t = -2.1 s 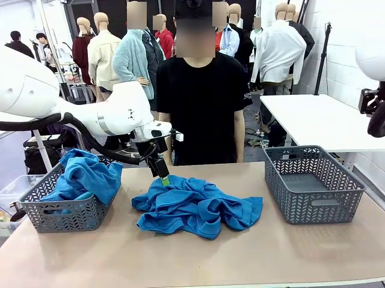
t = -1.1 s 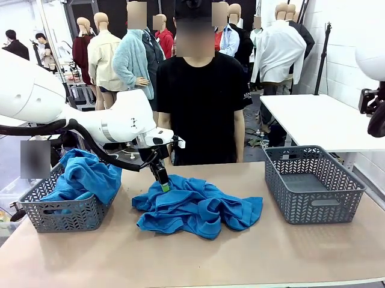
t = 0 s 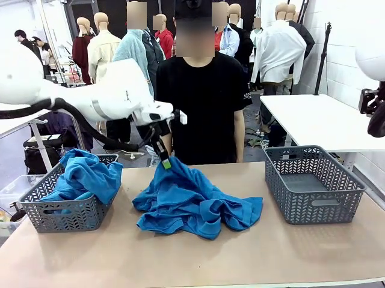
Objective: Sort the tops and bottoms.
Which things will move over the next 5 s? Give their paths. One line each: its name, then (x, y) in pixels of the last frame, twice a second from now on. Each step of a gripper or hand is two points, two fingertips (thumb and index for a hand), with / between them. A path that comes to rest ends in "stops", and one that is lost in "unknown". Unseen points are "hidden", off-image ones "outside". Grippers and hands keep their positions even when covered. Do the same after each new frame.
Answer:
blue garment: (174, 187) (179, 162) (182, 135) (185, 118) (183, 121) stops
human hand: outside outside outside outside outside outside (139, 149)/(130, 157) (96, 131)/(85, 143) (95, 133)/(84, 144) (89, 136)/(79, 148) (88, 139)/(79, 149)
robot's left gripper: (168, 169)/(168, 169) (171, 133)/(171, 133) (175, 75)/(174, 74) (176, 45)/(176, 44) stops

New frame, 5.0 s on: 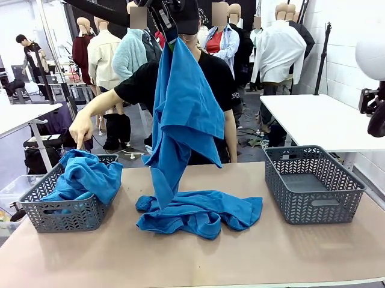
blue garment: (183, 121) (183, 119) (167, 80) (128, 90) (90, 101) (68, 117) (68, 141) (69, 149) (71, 157) (76, 169) (75, 173)
human hand: (88, 139)/(79, 149) (93, 133)/(82, 145) (99, 128)/(88, 138) (98, 127)/(88, 137) (98, 126)/(87, 135) (98, 125)/(87, 135) (98, 125)/(88, 135) (99, 127)/(88, 136) (99, 128)/(88, 137) stops
robot's left gripper: (176, 47)/(175, 46) (174, 45)/(174, 44) (151, 8)/(150, 8) outside (56, 25)/(56, 25) (54, 60)/(53, 60) (60, 95)/(59, 95) (55, 103)/(55, 103) (62, 115)/(62, 115) (69, 163)/(69, 163) (66, 181)/(65, 181)

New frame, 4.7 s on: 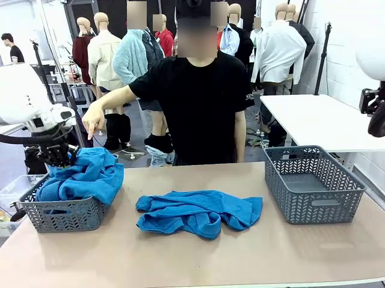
human hand: (100, 128)/(89, 139) (101, 130)/(90, 140) (165, 161)/(163, 166) outside outside outside outside outside outside outside outside
robot's left gripper: (68, 175)/(68, 175) (64, 181)/(64, 181) (67, 171)/(62, 171) (71, 158)/(53, 159) (65, 127)/(38, 131) (28, 106)/outside outside outside outside stops
robot's right gripper: outside/(374, 122) outside/(374, 122) outside/(374, 122) outside/(374, 122) outside/(374, 122) outside/(374, 122) outside/(374, 122) outside/(374, 122) outside/(374, 122) (340, 54)/(308, 71) (232, 101)/(219, 119)

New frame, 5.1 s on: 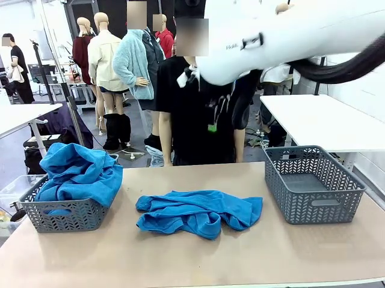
blue garment: (200, 213) (200, 213) (200, 213) (200, 213) (200, 213) (200, 214) (200, 215) (199, 214) (198, 209) (196, 184) (204, 149)
robot's right gripper: (223, 111)/(212, 128) (219, 128)/(208, 144) (210, 136)/(201, 151) (188, 176)/(181, 189) (189, 195)/(184, 205) (188, 200)/(183, 210) (189, 203)/(185, 213) (188, 206)/(187, 210) (188, 203)/(187, 205) (194, 169)/(194, 171) (203, 128)/(202, 130)

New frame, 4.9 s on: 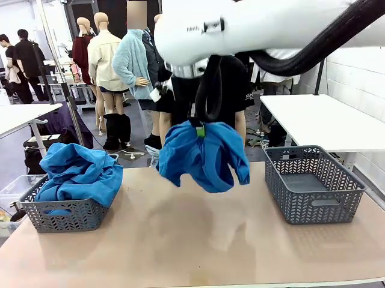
blue garment: (203, 155) (205, 127) (207, 130) (207, 130) (207, 130) (207, 130) (185, 126) (141, 120) (95, 111) (79, 104) (64, 96)
human hand: outside outside (121, 109)/(110, 112) (105, 119)/(95, 125) (92, 127)/(82, 136) (91, 129)/(80, 138) (95, 128)/(84, 137) (99, 127)/(87, 136) outside outside (103, 125)/(93, 136)
robot's right gripper: (201, 135)/(201, 137) (206, 101)/(205, 103) (207, 104)/(205, 106) (207, 104)/(205, 106) (207, 104)/(205, 106) (207, 104)/(205, 106) (198, 102)/(197, 104) (136, 92)/(135, 94) (108, 92)/(106, 95) (110, 89)/(108, 91) (77, 70)/(74, 72)

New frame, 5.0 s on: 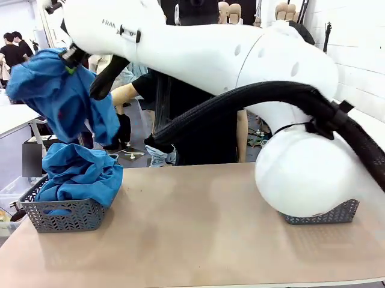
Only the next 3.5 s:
blue garment: (75, 169) (75, 171) (75, 174) (73, 179) stops
blue garment: (64, 96) (69, 128) (75, 153) (81, 166) stops
robot's right gripper: (77, 70)/(74, 72) (70, 102)/(67, 103) (89, 134)/(86, 135) (91, 161)/(88, 163) (91, 157)/(80, 163) (92, 140)/(72, 150) (107, 87)/(86, 98) (148, 78)/(124, 91)

